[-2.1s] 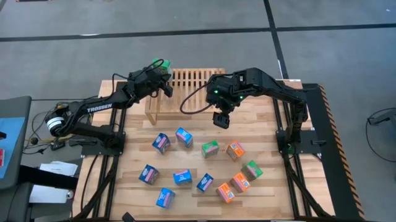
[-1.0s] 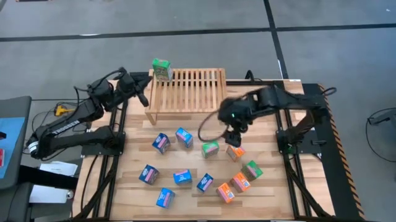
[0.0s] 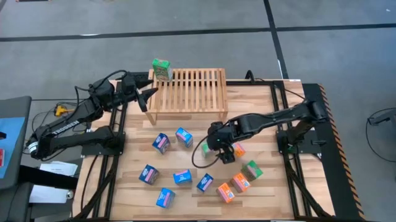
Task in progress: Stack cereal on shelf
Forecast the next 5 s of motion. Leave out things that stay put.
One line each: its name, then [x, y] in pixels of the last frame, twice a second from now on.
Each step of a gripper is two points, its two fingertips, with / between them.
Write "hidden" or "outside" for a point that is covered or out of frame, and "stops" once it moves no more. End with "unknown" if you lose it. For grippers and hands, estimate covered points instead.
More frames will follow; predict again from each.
green cereal box: [210, 149] [210, 149] [210, 149] [210, 149] [210, 149] [210, 141] [207, 123] [203, 117] [200, 115] [199, 114] [198, 112]
robot's left gripper: [153, 80]/[157, 88] [152, 80]/[157, 88] [152, 82]/[157, 89] [152, 84]/[157, 91] [152, 85]/[157, 92] [158, 92]/[161, 99] [179, 102]/[180, 111] [192, 105]/[193, 117] [197, 107]/[198, 120] [197, 105]/[198, 117] [197, 107]/[198, 115]
robot's right gripper: [215, 156]/[211, 141] [213, 156]/[209, 143] [212, 154]/[209, 143] [212, 154]/[210, 143] [212, 152]/[210, 145] [213, 142]/[212, 135] [211, 125]/[210, 118] [207, 118]/[207, 112] [205, 118]/[205, 111] stops

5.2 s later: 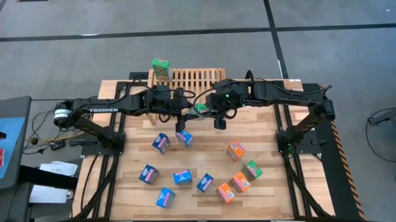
green cereal box: [197, 112] [188, 98] [181, 93] [178, 97] [178, 98] [178, 97] [178, 97] [178, 97] [179, 97] [178, 93] [167, 84]
robot's left gripper: [197, 107]/[198, 115] [195, 101]/[196, 108] [178, 89]/[179, 96] [179, 94]/[178, 103] [179, 95]/[177, 103] [178, 95]/[177, 103] [179, 94]/[178, 103] [179, 95]/[178, 103] [179, 93]/[178, 101] [172, 91]/[172, 102] [140, 75]/[144, 86]
robot's right gripper: [203, 116]/[202, 109] [205, 111]/[205, 97] [202, 101]/[203, 86] [191, 108]/[190, 94] [190, 107]/[191, 89] [182, 108]/[183, 91] [183, 107]/[184, 91] [183, 105]/[184, 91] [183, 103]/[184, 93] [183, 100]/[183, 90] [171, 86]/[172, 77]

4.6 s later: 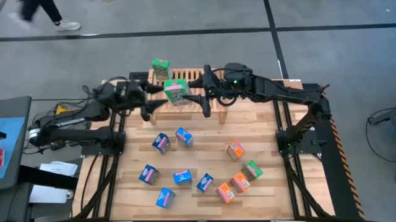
green cereal box: [178, 92] [164, 81] [163, 77] stops
robot's left gripper: [165, 87]/[166, 98] [140, 76]/[145, 87] [139, 74]/[145, 85] [136, 70]/[142, 79] stops
robot's right gripper: [182, 96]/[183, 86] [168, 83]/[170, 75] [168, 76]/[169, 69] [164, 79]/[165, 73] stops

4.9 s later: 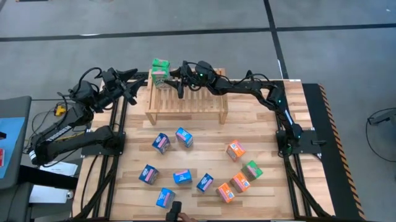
robot's left gripper: [137, 69]/[144, 78] [137, 69]/[144, 77] [137, 69]/[144, 77] [137, 69]/[144, 77] [137, 69]/[144, 77] [137, 69]/[144, 78] [137, 69]/[144, 78] [142, 74]/[147, 84] [144, 80]/[148, 88] [146, 82]/[149, 91] [150, 86]/[152, 95]
robot's right gripper: [164, 81]/[166, 74] [164, 81]/[165, 74] [164, 81]/[166, 75] [164, 83]/[166, 76] [165, 85]/[167, 77] [166, 85]/[169, 76] [181, 89]/[182, 80] [226, 121]/[230, 111] [259, 148]/[268, 139] [260, 164]/[269, 157] [260, 185]/[270, 178]

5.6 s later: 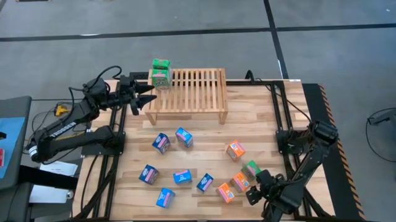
green cereal box: [252, 171] [252, 171] [252, 171] [252, 171] [252, 171] [252, 171] [252, 171] [251, 170] [249, 168] [236, 158] [223, 148]
robot's left gripper: [154, 87]/[156, 95] [155, 89]/[156, 97] [155, 90]/[155, 99] [155, 90]/[155, 99] [155, 90]/[155, 98] [155, 90]/[156, 98] [155, 89]/[156, 97] [155, 90]/[156, 98] [158, 94]/[158, 103] [177, 113]/[171, 122] [195, 117]/[189, 125]
robot's right gripper: [252, 186]/[262, 181] [257, 171]/[267, 163] [252, 167]/[263, 156] [251, 171]/[262, 161] [251, 171]/[261, 160] [251, 172]/[260, 161] [252, 172]/[260, 163] [253, 170]/[258, 163] [252, 167]/[255, 161] [237, 145]/[240, 139] [224, 140]/[227, 134]

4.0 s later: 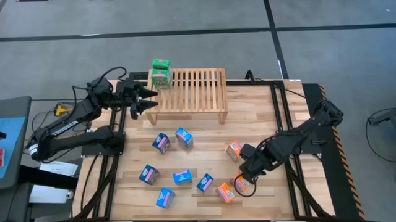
green cereal box: [249, 168] [236, 158] [223, 148] [210, 139] [210, 138] [208, 136] [206, 134] [206, 132] [201, 122] [187, 104] [173, 96]
robot's left gripper: [158, 94]/[158, 103] [177, 113]/[171, 122] [195, 117]/[189, 125] [208, 127]/[201, 135] [211, 129]/[205, 138] [212, 127]/[207, 136] [212, 128]/[207, 136] [211, 129]/[208, 134] [205, 120]/[202, 124] [188, 92]/[185, 99] [172, 91]/[169, 98]
robot's right gripper: [252, 167]/[255, 161] [237, 145]/[240, 139] [224, 140]/[227, 134] [215, 139]/[217, 133] [215, 138]/[217, 132] [212, 138]/[214, 132] [210, 136]/[212, 130] [210, 135]/[212, 129] [213, 132]/[217, 121] [212, 115]/[218, 102] [192, 113]/[195, 100]

